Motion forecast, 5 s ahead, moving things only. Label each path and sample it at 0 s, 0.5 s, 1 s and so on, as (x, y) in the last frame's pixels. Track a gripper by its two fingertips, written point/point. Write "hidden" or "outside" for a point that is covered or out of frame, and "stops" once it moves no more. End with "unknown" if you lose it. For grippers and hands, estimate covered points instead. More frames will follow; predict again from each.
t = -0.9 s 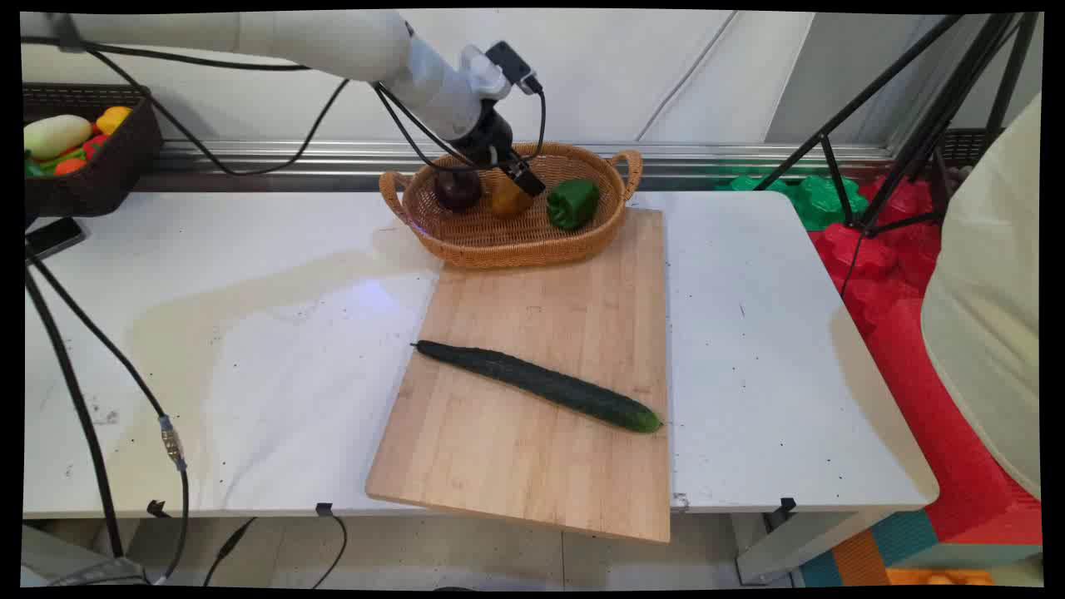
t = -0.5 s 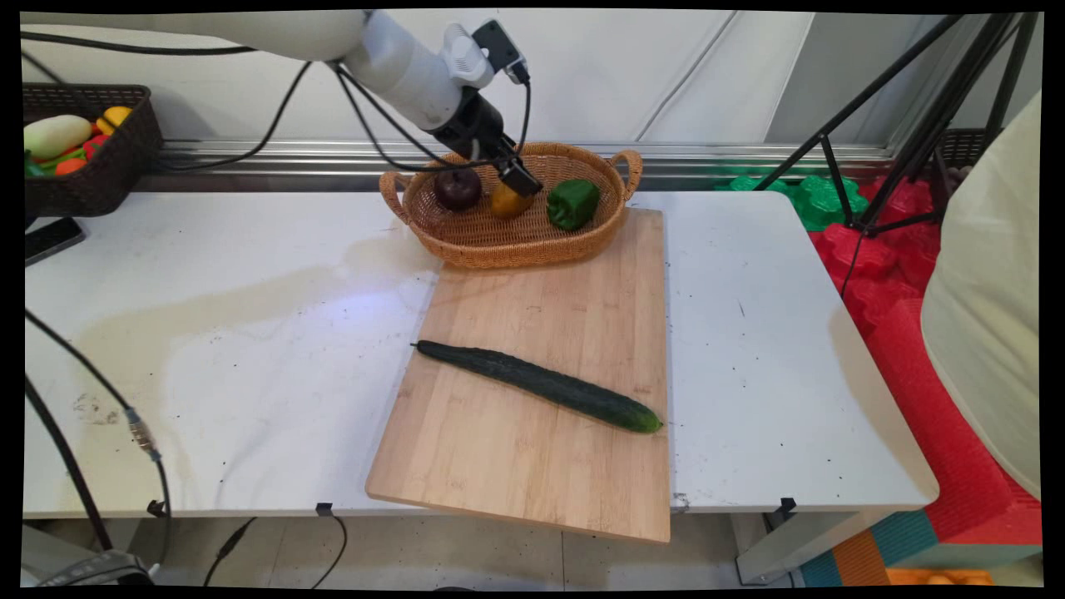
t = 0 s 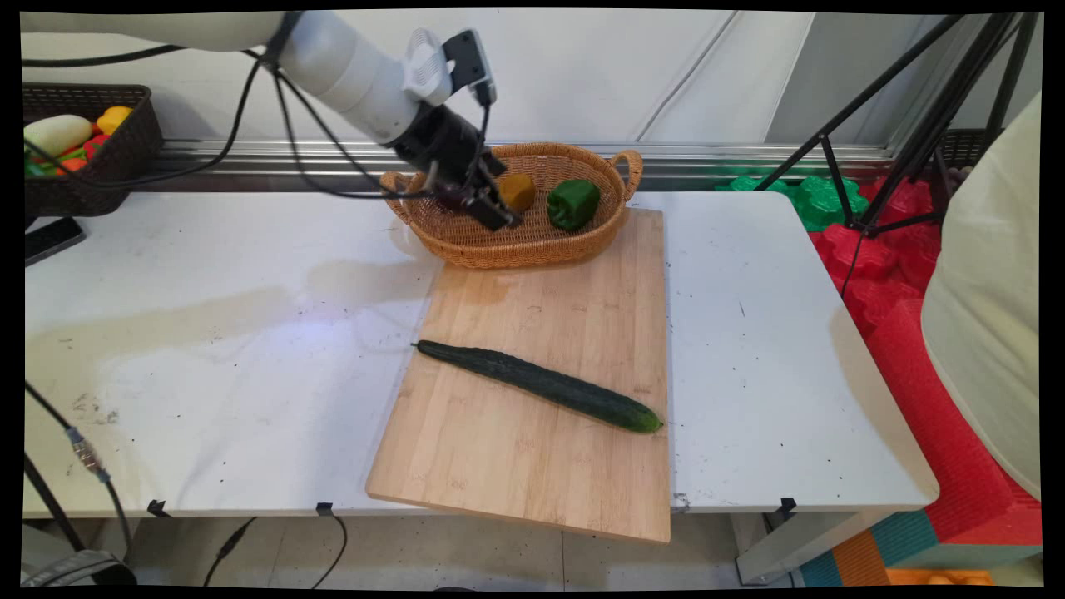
green cucumber: (541, 384) (541, 384) (541, 384) (541, 384) (541, 384) (542, 383) (549, 367) (556, 280) (546, 208) (518, 187) (490, 167)
black robot gripper: (506, 226)/(503, 171) (475, 286)/(485, 221) (473, 334)/(501, 267) (475, 379)/(519, 311) (513, 403)/(547, 339) (532, 406)/(555, 356) (548, 389)/(562, 350) (566, 299)/(564, 264) (565, 222)/(551, 193) (537, 195)/(521, 172) (510, 169)/(492, 150)

